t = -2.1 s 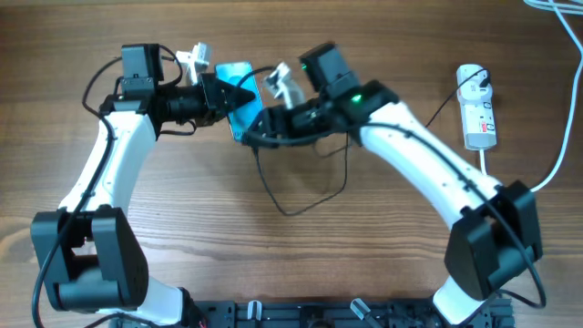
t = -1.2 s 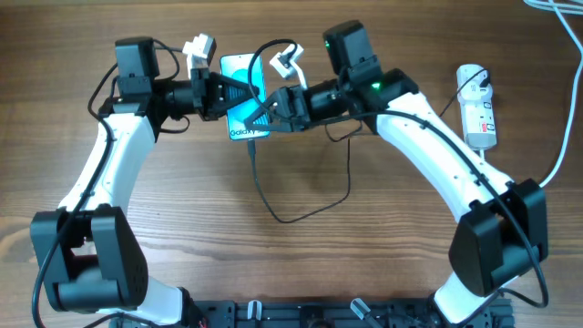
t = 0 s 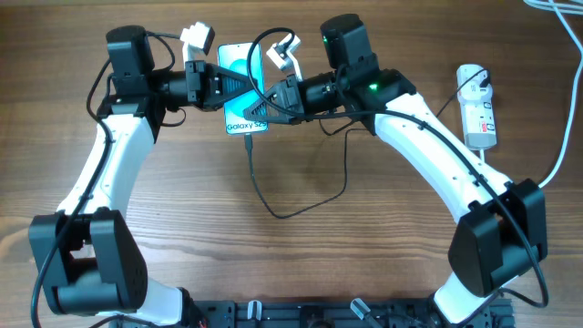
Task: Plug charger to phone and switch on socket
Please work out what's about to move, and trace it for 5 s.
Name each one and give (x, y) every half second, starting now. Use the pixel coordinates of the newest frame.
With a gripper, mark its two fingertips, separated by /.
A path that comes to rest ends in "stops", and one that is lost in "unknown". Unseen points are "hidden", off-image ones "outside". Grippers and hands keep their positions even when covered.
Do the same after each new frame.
phone with teal screen: (242, 88) (245, 87) (288, 102) (286, 123) (283, 136) (280, 137) stops
black charger cable: (346, 156) (348, 155) (359, 159) (361, 166) stops
robot's left gripper: (254, 85)/(254, 84) (244, 81)/(243, 71) (199, 111)/(215, 81) (184, 118)/(205, 88) stops
robot's right gripper: (247, 116)/(247, 116) (250, 115)/(250, 115) (289, 126)/(290, 127) (291, 146)/(292, 146) (284, 154)/(285, 154) (286, 151)/(295, 152) (303, 133)/(329, 136) (400, 18)/(445, 30) (535, 45)/(575, 74) (514, 107)/(547, 137) (499, 105)/(532, 131)

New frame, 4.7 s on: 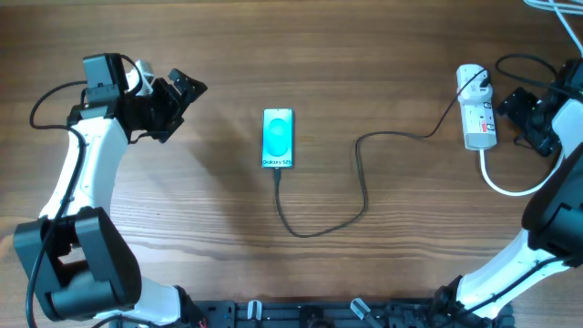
robot's right gripper: (504, 111)/(536, 139) (499, 103)/(532, 128) (491, 107)/(524, 132) (491, 103)/(525, 125) (489, 104)/(524, 126) (486, 108)/(521, 130) (494, 106)/(534, 127) (488, 116)/(528, 139) (498, 93)/(538, 115) stops

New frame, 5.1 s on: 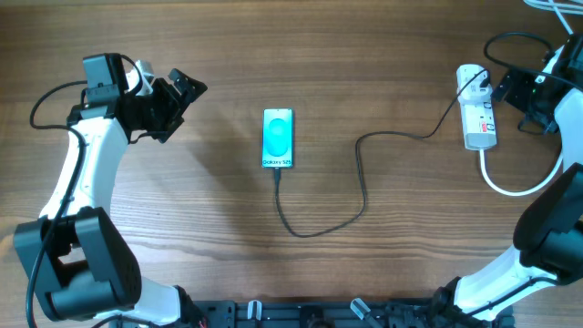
robot's left gripper: (183, 118)/(205, 88) (174, 105)/(198, 76) (143, 110)/(178, 89) (167, 142)/(204, 133) (171, 171)/(208, 165) (159, 177)/(199, 172) stops
robot's right gripper: (499, 91)/(539, 113) (499, 91)/(539, 113) (499, 91)/(539, 113) (499, 91)/(539, 113) (499, 90)/(539, 112) (499, 90)/(539, 112) (499, 90)/(539, 112) (499, 90)/(539, 112) (499, 88)/(539, 110) (478, 38)/(531, 52) (420, 41)/(473, 45)

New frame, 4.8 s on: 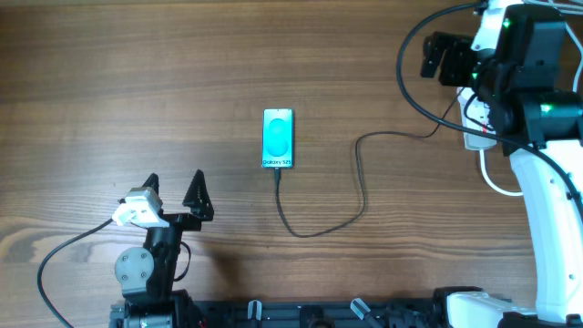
robot's right gripper: (427, 42)/(480, 47) (408, 71)/(456, 74) (396, 132)/(435, 135) (392, 178)/(429, 183) (399, 176)/(440, 175) (408, 170)/(453, 165) stops

